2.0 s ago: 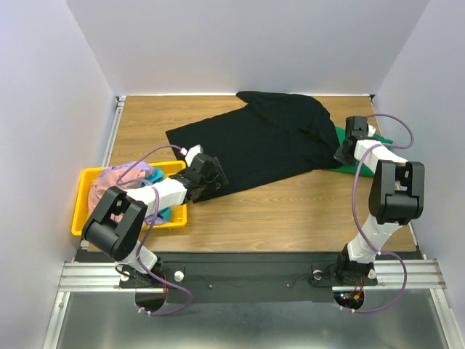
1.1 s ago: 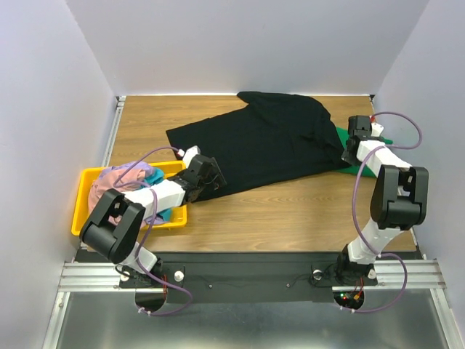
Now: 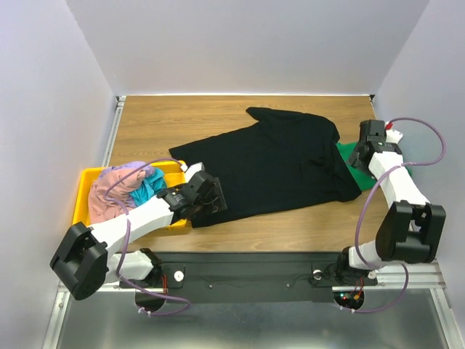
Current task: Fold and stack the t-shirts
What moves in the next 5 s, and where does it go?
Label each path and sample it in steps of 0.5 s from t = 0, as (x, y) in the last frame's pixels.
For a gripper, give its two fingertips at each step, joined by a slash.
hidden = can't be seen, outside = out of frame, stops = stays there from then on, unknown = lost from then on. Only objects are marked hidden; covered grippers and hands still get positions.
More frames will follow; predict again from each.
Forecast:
robot's left gripper: (202, 212)/(226, 205) (201, 183)/(223, 174) (189, 186)/(211, 176) (188, 186)/(209, 176) (187, 185)/(209, 175) (190, 168)/(212, 158) (184, 143)/(204, 134) (184, 143)/(205, 136) (189, 143)/(210, 135) (195, 129)/(216, 124) (195, 125)/(215, 119)
robot's right gripper: (358, 167)/(381, 180) (312, 167)/(328, 169) (325, 165)/(331, 165) (332, 155)/(332, 155) (328, 152)/(344, 147) (314, 114)/(338, 112) (276, 112)/(295, 111) (251, 114)/(269, 110) (277, 115)/(297, 116) (300, 109)/(320, 113) (292, 97)/(312, 98)

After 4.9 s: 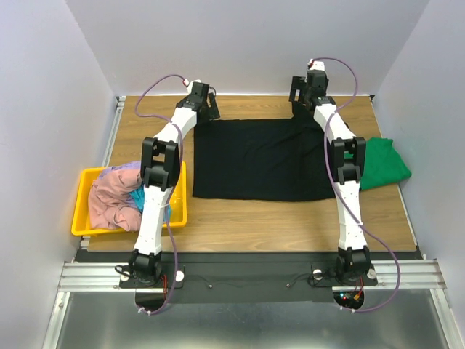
black t-shirt: (272, 159) (272, 159) (272, 158) (272, 158) (272, 158) (272, 158) (272, 159) (272, 162) (273, 167) (272, 168) (272, 172)
robot's left gripper: (195, 122)/(215, 117) (195, 124)/(214, 118) (188, 124)/(207, 117) (185, 124)/(201, 117) (195, 120)/(199, 119) (200, 122)/(200, 122) (200, 117)/(200, 117) (197, 132)/(197, 132) (194, 138)/(194, 138) (193, 142)/(193, 142) (190, 150)/(190, 150)
robot's right gripper: (294, 93)/(314, 95) (288, 103)/(306, 103) (289, 102)/(298, 101) (290, 101)/(293, 101) (290, 101)/(293, 101) (292, 102)/(293, 102) (298, 106)/(299, 105) (303, 122)/(305, 121) (307, 135)/(308, 135) (309, 143)/(311, 144) (315, 153)/(316, 154)

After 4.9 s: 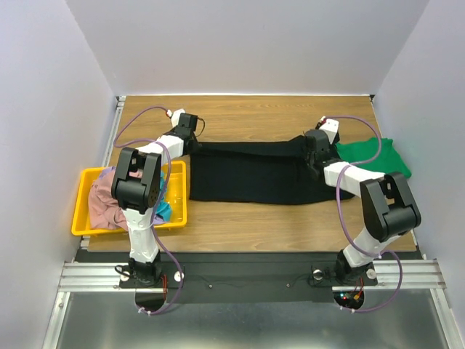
robot's left gripper: (191, 148)/(191, 148) (180, 156)/(199, 149) (194, 143)/(216, 136) (198, 156)/(219, 150) (196, 154)/(216, 147) (195, 154)/(215, 146) (195, 153)/(215, 146) (195, 153)/(215, 146) (194, 153)/(214, 145) stops
robot's right gripper: (315, 150)/(316, 150) (313, 158)/(324, 163) (307, 131)/(330, 140) (310, 124)/(325, 127) (321, 129)/(325, 130) (327, 133)/(327, 133) (341, 142)/(341, 142) (328, 132)/(336, 135) (324, 135)/(327, 136) (336, 140)/(338, 141) (343, 154)/(352, 158)

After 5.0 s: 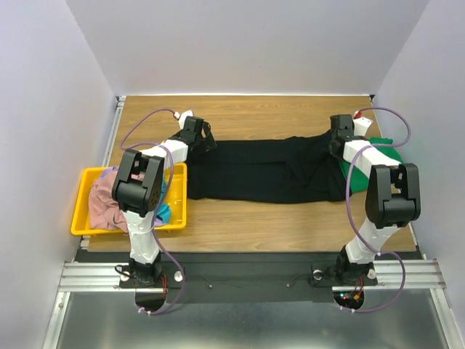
robot's left gripper: (191, 153)/(211, 145) (189, 154)/(209, 145) (188, 155)/(208, 146) (184, 154)/(204, 145) stops
robot's right gripper: (343, 154)/(352, 158) (312, 138)/(336, 146) (284, 146)/(307, 150) (312, 159)/(334, 167) (319, 156)/(343, 165) (293, 156)/(313, 159) (308, 158)/(308, 158) (320, 164)/(320, 164) (333, 178)/(333, 178) (323, 170)/(323, 170) (322, 187)/(323, 188)

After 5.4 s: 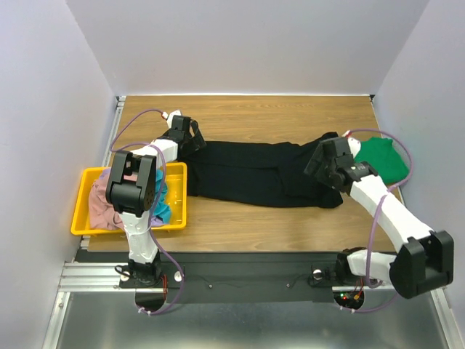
black t-shirt: (266, 172) (266, 172) (260, 157) (263, 158) (269, 164) (269, 164) (269, 164) (269, 164) (270, 170) (272, 180) (272, 166)
robot's left gripper: (181, 153)/(201, 144) (188, 150)/(209, 142) (200, 158)/(220, 151) (230, 185)/(252, 182) (266, 210)/(289, 214) (218, 207)/(242, 203) (217, 227)/(236, 224) (237, 222)/(240, 222) (240, 232)/(240, 232) (238, 242)/(238, 242) (247, 204)/(247, 204)
robot's right gripper: (310, 171)/(333, 183) (304, 165)/(326, 175) (295, 153)/(316, 161) (276, 119)/(296, 120) (265, 115)/(283, 113) (265, 137)/(286, 136) (285, 194)/(307, 199) (291, 222)/(304, 226) (296, 234)/(296, 234) (303, 245)/(303, 245) (298, 208)/(298, 208)

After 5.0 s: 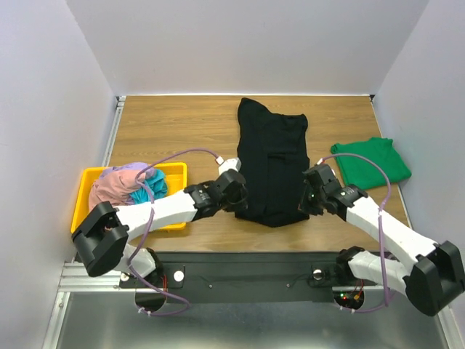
black t-shirt: (272, 166) (272, 159) (272, 154) (272, 153) (272, 153) (271, 151) (270, 148) (270, 148) (270, 151) (270, 153) (270, 156)
robot's left gripper: (246, 204)/(246, 204) (250, 168)/(250, 168) (248, 154)/(248, 154) (246, 153)/(252, 152) (225, 153)/(247, 150) (206, 181)/(228, 175) (204, 182)/(225, 175) (215, 190)/(235, 184) (234, 186)/(243, 184) (242, 185)/(242, 185) (241, 203)/(241, 203)
robot's right gripper: (298, 208)/(298, 208) (297, 177)/(297, 177) (301, 167)/(301, 167) (301, 164)/(305, 165) (293, 157)/(315, 165) (263, 165)/(283, 168) (262, 138)/(283, 142) (296, 158)/(318, 167) (302, 185)/(318, 194) (304, 191)/(309, 194) (306, 195)/(306, 195)

